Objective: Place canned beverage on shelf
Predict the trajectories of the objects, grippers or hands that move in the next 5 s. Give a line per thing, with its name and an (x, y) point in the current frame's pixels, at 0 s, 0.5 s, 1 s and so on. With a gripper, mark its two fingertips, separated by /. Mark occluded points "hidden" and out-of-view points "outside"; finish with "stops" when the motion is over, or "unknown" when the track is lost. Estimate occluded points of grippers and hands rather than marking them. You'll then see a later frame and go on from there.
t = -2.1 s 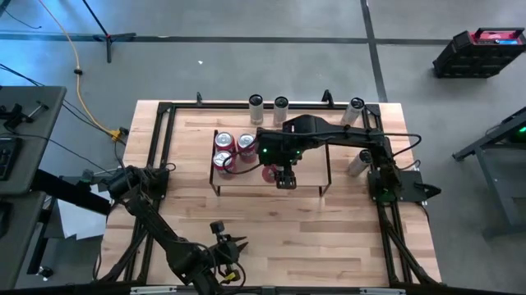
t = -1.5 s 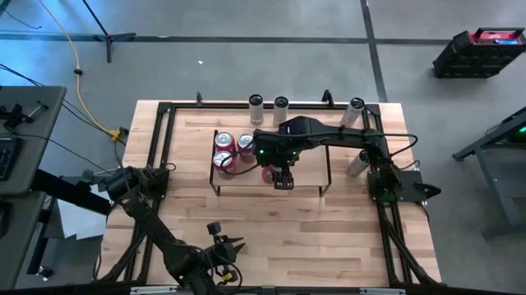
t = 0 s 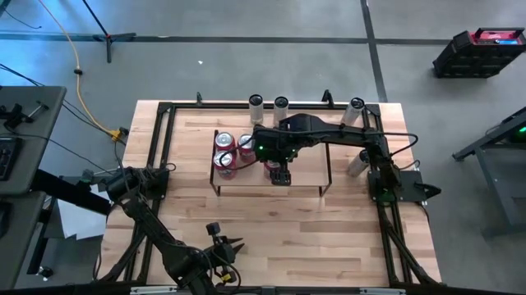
red soda can: (272, 168) (273, 167) (274, 166) (274, 166) (274, 166) (274, 166) (272, 166) (268, 166) (264, 165) (259, 165) (256, 164)
robot's left gripper: (242, 239)/(244, 243) (242, 239)/(243, 243) (239, 240)/(241, 244) (239, 240)/(241, 244) (238, 240)/(240, 244) (242, 239)/(244, 243) (242, 235)/(244, 239) (252, 210)/(253, 212) (253, 203)/(253, 203) (248, 200)/(248, 200) (247, 204)/(247, 204)
robot's right gripper: (274, 175)/(274, 155) (277, 172)/(279, 151) (278, 173)/(279, 152) (278, 173)/(279, 152) (299, 172)/(301, 152) (290, 171)/(291, 156) (284, 166)/(284, 161) (279, 166)/(279, 161) (274, 165)/(274, 161) (270, 165)/(270, 160) (267, 160)/(268, 156)

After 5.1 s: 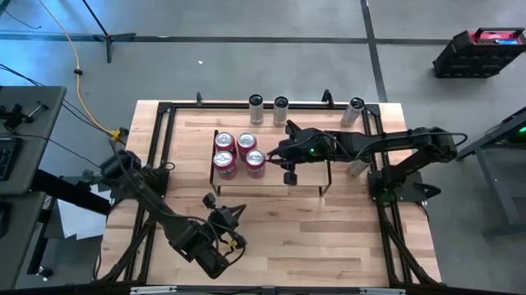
red soda can: (256, 164) (254, 164) (252, 163) (248, 164) (247, 164) stops
robot's left gripper: (246, 205)/(246, 205) (240, 214)/(240, 214) (239, 216)/(239, 216) (239, 216)/(239, 216) (239, 215)/(239, 216) (236, 208)/(236, 208) (237, 199)/(237, 199) (241, 189)/(241, 189) (239, 187)/(239, 187) (231, 174)/(231, 174) (214, 151)/(214, 152)
robot's right gripper: (267, 159)/(267, 155) (269, 161)/(269, 156) (262, 160)/(263, 156) (260, 158)/(260, 153) (257, 162)/(258, 157) (257, 160)/(257, 155) (257, 157)/(257, 152) (258, 154)/(258, 150) (256, 157)/(256, 153) (263, 160)/(263, 156) (264, 135)/(265, 131)

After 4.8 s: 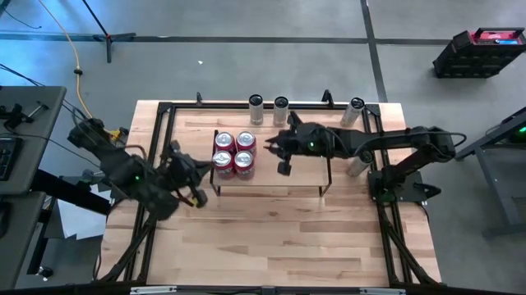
robot's left gripper: (217, 162)/(217, 162) (217, 144)/(217, 144) (218, 137)/(218, 137) (218, 138)/(218, 138) (217, 142)/(218, 142) (215, 162)/(215, 162) (214, 187)/(214, 187) (218, 193)/(218, 193) (221, 199)/(221, 199) (218, 212)/(218, 212) (225, 223)/(225, 223)
robot's right gripper: (264, 146)/(265, 141) (260, 132)/(260, 129) (258, 125)/(258, 125) (254, 134)/(254, 134) (260, 133)/(260, 133) (262, 165)/(263, 157) (262, 192)/(267, 175) (251, 188)/(259, 173) (256, 196)/(265, 182) (284, 220)/(293, 205) (338, 196)/(350, 187)

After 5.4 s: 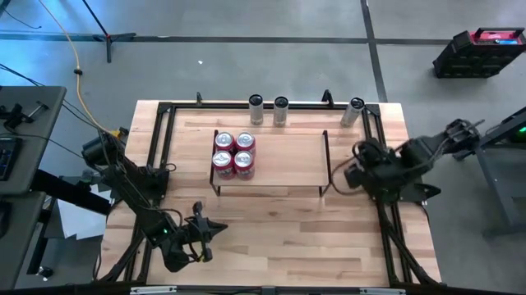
robot's right gripper: (346, 171)/(358, 164) (354, 146)/(368, 141) (362, 143)/(377, 139) (357, 155)/(370, 151) (358, 154)/(372, 150) (356, 153)/(370, 149) (356, 153)/(370, 150) (355, 154)/(369, 150) (354, 156)/(369, 153) (355, 159)/(375, 156) (351, 160)/(371, 160)

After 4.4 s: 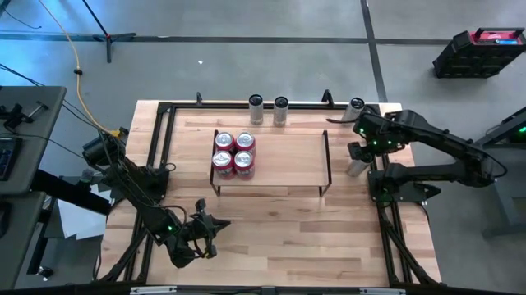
slim silver can: (360, 163) (358, 163) (358, 163) (357, 159) (351, 136) (341, 118) (326, 122) (316, 132) (314, 154) (308, 163) (303, 161)
robot's left gripper: (230, 224)/(230, 224) (230, 224)/(230, 225) (230, 224)/(230, 224) (230, 225)/(230, 225) (231, 223)/(231, 223) (234, 222)/(234, 222) (222, 223)/(222, 223) (212, 218)/(212, 218) (199, 200)/(199, 200) (184, 153)/(184, 153) (183, 146)/(183, 146)
robot's right gripper: (355, 155)/(375, 152) (351, 161)/(370, 161) (353, 159)/(368, 160) (354, 158)/(368, 158) (355, 135)/(367, 131) (346, 118)/(355, 110) (333, 110)/(340, 97) (329, 139)/(324, 121) (334, 163)/(323, 146) (324, 167)/(313, 151) (317, 161)/(308, 144)

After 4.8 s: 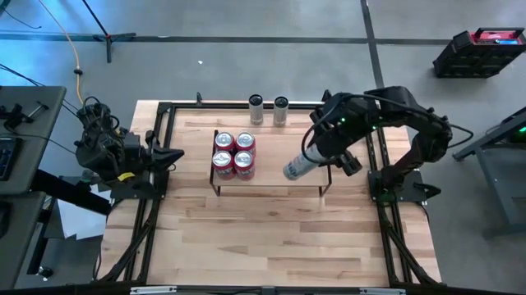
slim silver can: (303, 163) (302, 158) (301, 154) (303, 150) (305, 151) (306, 157) (309, 162) (311, 162) (308, 156) (302, 160) (298, 161)
robot's left gripper: (185, 154)/(185, 154) (183, 145)/(183, 145) (182, 137)/(182, 137) (234, 144)/(234, 144) (270, 148)/(270, 148) (293, 167)/(293, 167) (296, 170)/(296, 170) (301, 167)/(301, 167) (291, 155)/(291, 155) (261, 136)/(261, 136) (254, 136)/(254, 136)
robot's right gripper: (318, 164)/(309, 148) (316, 159)/(307, 143) (313, 158)/(308, 142) (313, 149)/(313, 133) (313, 152)/(314, 137) (313, 166)/(316, 153) (314, 165)/(317, 152) (312, 163)/(316, 149) (309, 158)/(313, 143) (301, 165)/(303, 149) (300, 165)/(301, 150)

